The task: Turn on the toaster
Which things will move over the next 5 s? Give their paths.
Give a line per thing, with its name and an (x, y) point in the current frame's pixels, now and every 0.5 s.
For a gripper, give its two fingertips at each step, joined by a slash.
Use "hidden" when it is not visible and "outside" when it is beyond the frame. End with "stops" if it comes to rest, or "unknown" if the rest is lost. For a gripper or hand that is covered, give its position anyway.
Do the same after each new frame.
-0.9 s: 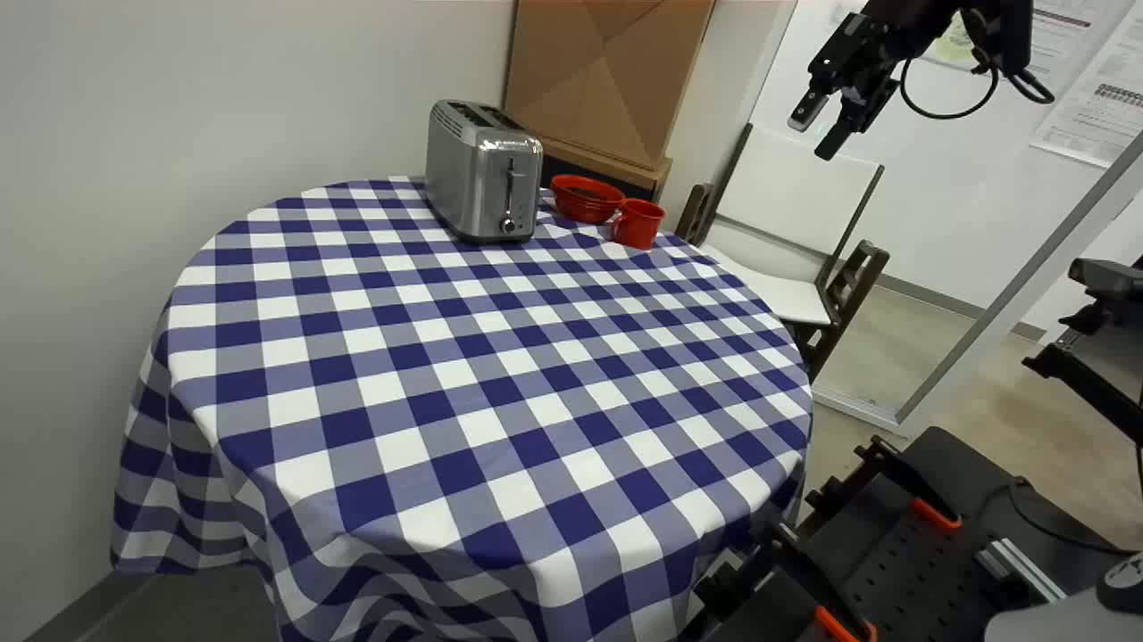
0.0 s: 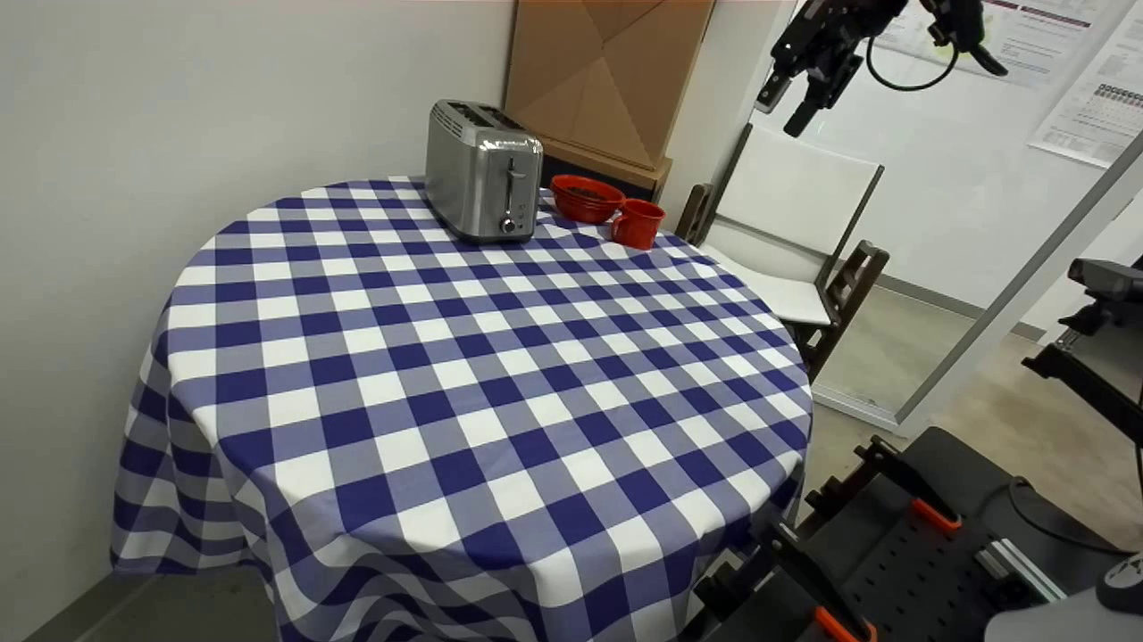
toaster lever: (516, 173) (516, 173) (516, 173) (516, 173) (516, 173) (516, 173) (516, 176) (511, 200) stops
gripper: (788, 134)/(761, 114) (695, 100)/(660, 84) (617, 107)/(583, 95) (569, 111)/(559, 108) (547, 126)/(546, 126) (530, 148)/(529, 148) (516, 167)/(515, 167) (514, 196)/(513, 196) (513, 206)/(512, 206) (513, 203)/(512, 203) (528, 162)/(527, 162)

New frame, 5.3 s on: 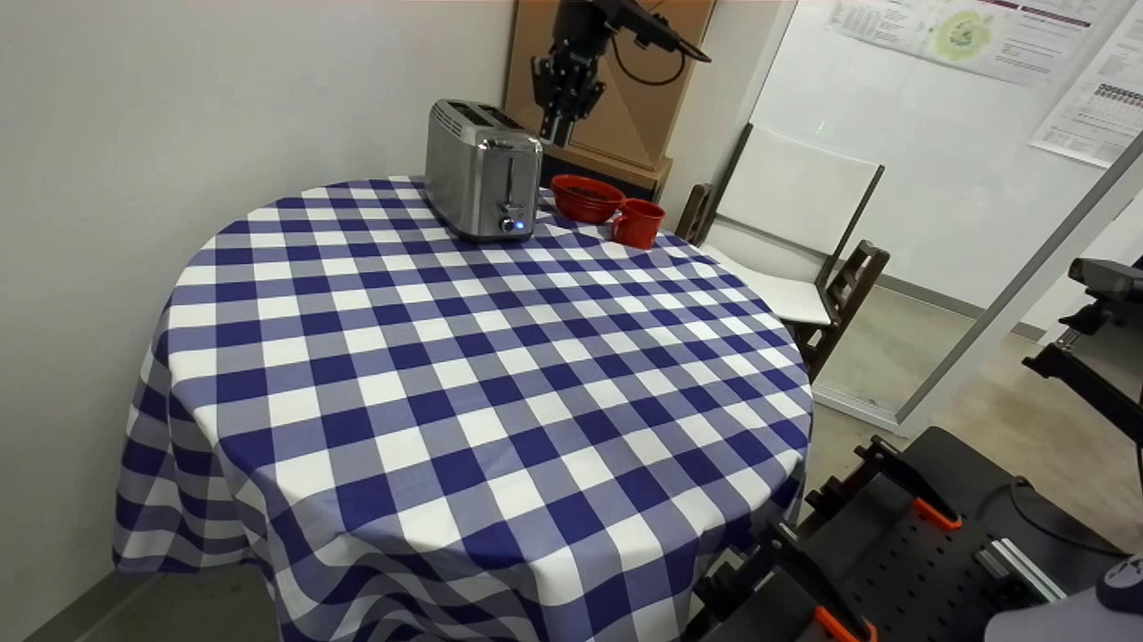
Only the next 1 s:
gripper: (561, 148)/(549, 146) (616, 163)/(582, 159) (650, 186)/(610, 185)

